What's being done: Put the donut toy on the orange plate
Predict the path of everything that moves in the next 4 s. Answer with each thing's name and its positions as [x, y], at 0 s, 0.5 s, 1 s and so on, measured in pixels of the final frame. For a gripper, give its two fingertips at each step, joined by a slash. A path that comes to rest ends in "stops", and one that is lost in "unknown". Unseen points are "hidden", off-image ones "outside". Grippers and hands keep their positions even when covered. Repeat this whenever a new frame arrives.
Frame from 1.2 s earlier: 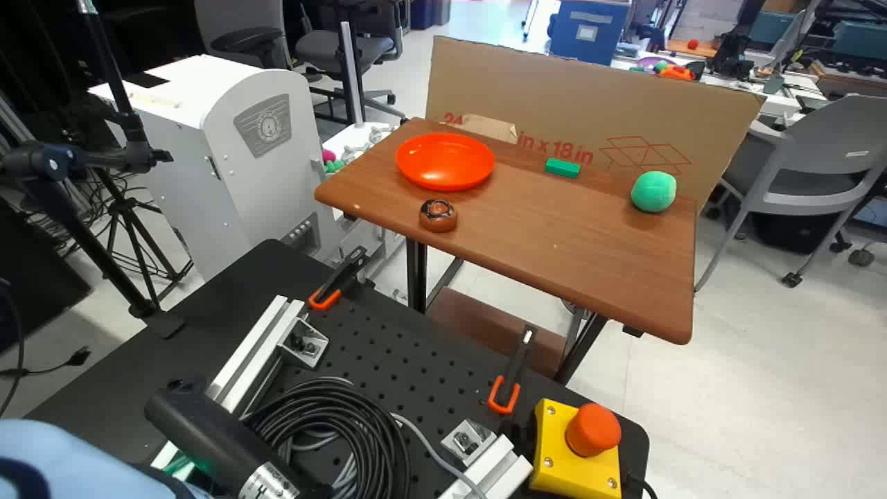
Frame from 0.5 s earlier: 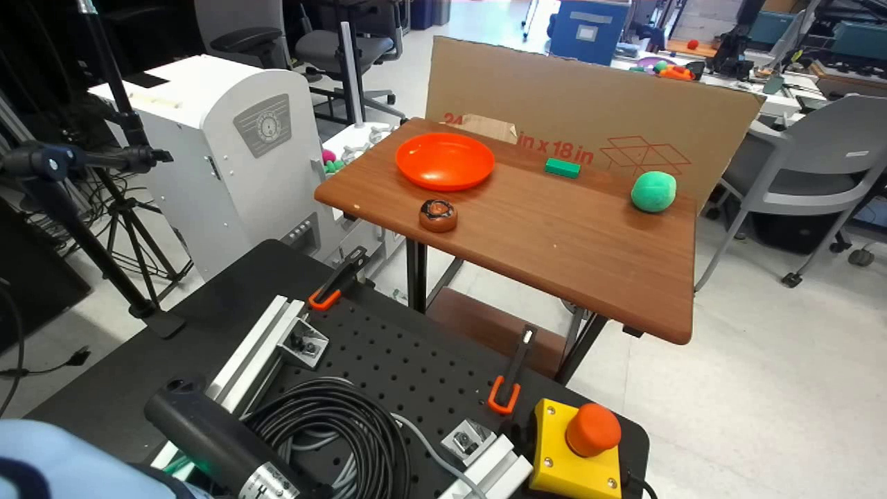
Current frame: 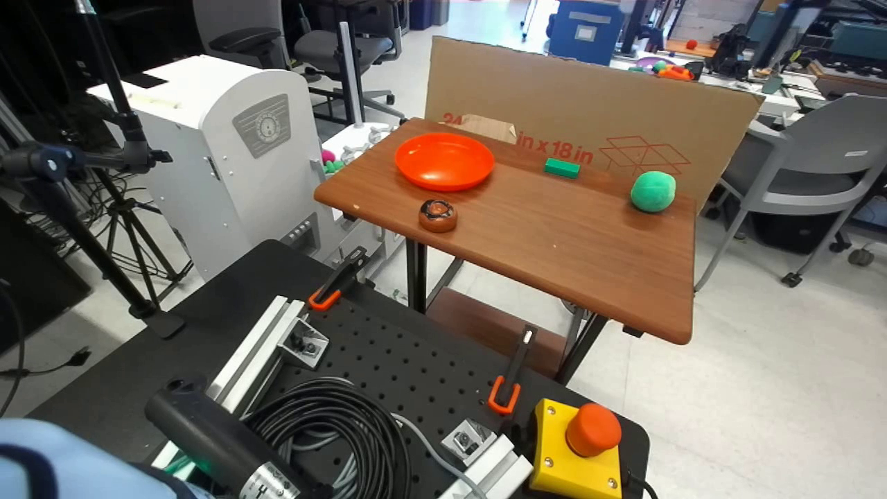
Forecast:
brown donut toy: [438, 215] [438, 215] [438, 215] [438, 215] [438, 203] [437, 161] [437, 118] [453, 117] [467, 144]
gripper: [755, 67]/[633, 55] [563, 114]/[493, 106] [497, 164]/[439, 158] [473, 204]/[418, 198] [463, 217]/[418, 211] [452, 204]/[415, 200] [455, 120]/[418, 118] [474, 110]/[439, 107] [483, 146]/[450, 145]

